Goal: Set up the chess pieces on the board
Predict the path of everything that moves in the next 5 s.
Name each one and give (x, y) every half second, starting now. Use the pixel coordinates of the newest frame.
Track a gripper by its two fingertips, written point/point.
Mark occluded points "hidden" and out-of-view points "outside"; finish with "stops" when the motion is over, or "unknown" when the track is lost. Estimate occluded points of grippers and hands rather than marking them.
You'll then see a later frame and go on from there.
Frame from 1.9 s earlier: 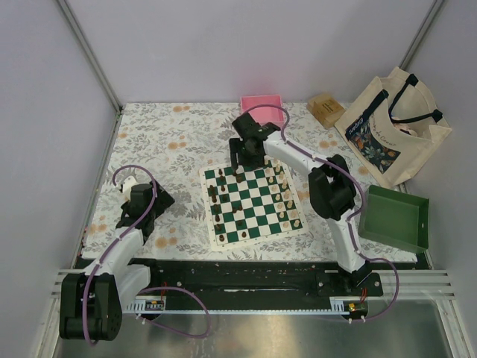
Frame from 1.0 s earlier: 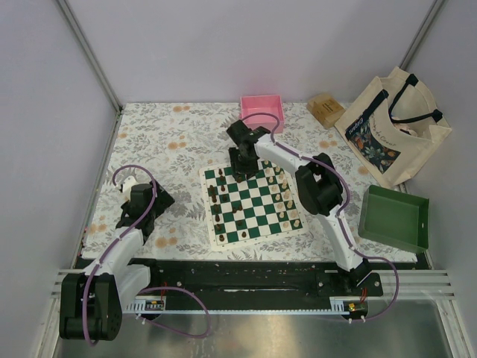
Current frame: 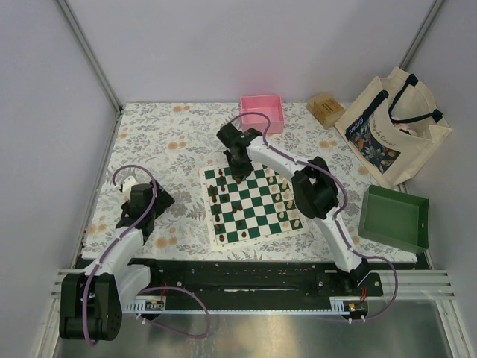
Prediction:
dark chess knight: (238, 179) hidden (213, 177) (212, 180) stops
robot's right gripper: (237, 180)/(241, 179) (212, 166)/(216, 165) (212, 179)/(216, 177) (210, 181)/(214, 179) (209, 183)/(215, 181) (207, 183)/(215, 180) (207, 173)/(218, 170) (225, 155)/(237, 153) (228, 167)/(238, 165) (231, 170)/(239, 169) (232, 170)/(238, 169)

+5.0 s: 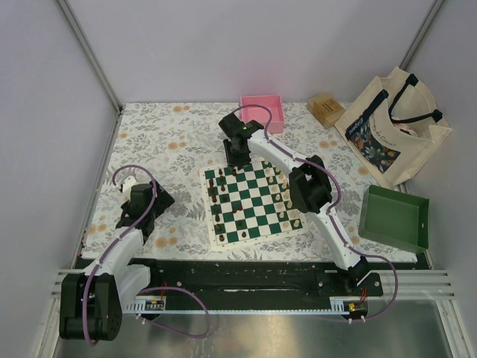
dark chess rook: (234, 172) (234, 171) (228, 169) (211, 165) (210, 170) (209, 172) stops
robot's right gripper: (232, 170)/(238, 169) (234, 172)/(238, 172) (229, 169)/(232, 168) (209, 166)/(212, 165) (208, 172)/(211, 171) (207, 171)/(210, 170) (209, 173)/(212, 172) (207, 174)/(214, 171) (202, 169)/(214, 166) (217, 156)/(241, 149) (250, 176)/(276, 175)

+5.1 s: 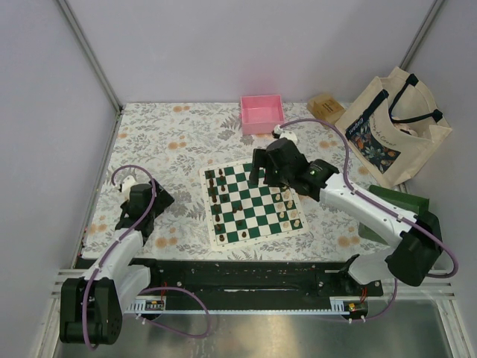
dark chess pawn: (240, 207) (240, 207) (240, 207) (240, 207) (240, 207) (240, 206) (239, 201) (227, 201) (226, 206) stops
robot's right gripper: (251, 177)/(275, 178) (246, 183)/(269, 184) (245, 199)/(261, 198) (239, 201)/(248, 200) (238, 205)/(247, 204) (240, 205)/(244, 204) (238, 200)/(241, 199) (226, 201)/(229, 200) (227, 204)/(230, 203) stops

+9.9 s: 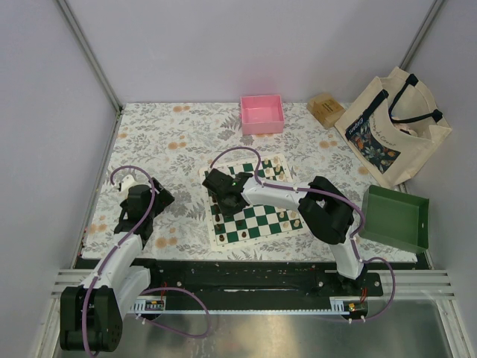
dark chess pawn: (240, 223) (240, 223) (240, 223) (240, 223) (240, 223) (239, 223) (238, 224) hidden (230, 225) stops
robot's right gripper: (228, 215)/(231, 213) (227, 215)/(234, 213) (234, 216)/(242, 212) (235, 221)/(243, 218) (237, 221)/(241, 219) (238, 221)/(241, 220) (236, 224)/(240, 223) (232, 226)/(235, 225) (229, 224)/(232, 223) (227, 226)/(234, 223) (236, 226)/(246, 221)

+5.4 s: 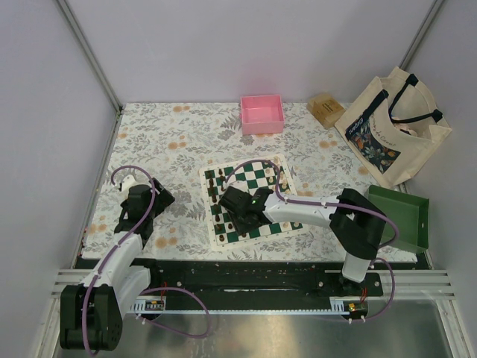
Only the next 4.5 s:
dark chess pawn: (244, 234) (243, 234) (241, 235) hidden (232, 234) stops
robot's right gripper: (240, 231)/(249, 227) (242, 232)/(245, 231) (240, 233)/(243, 232) (234, 232)/(236, 231) stops

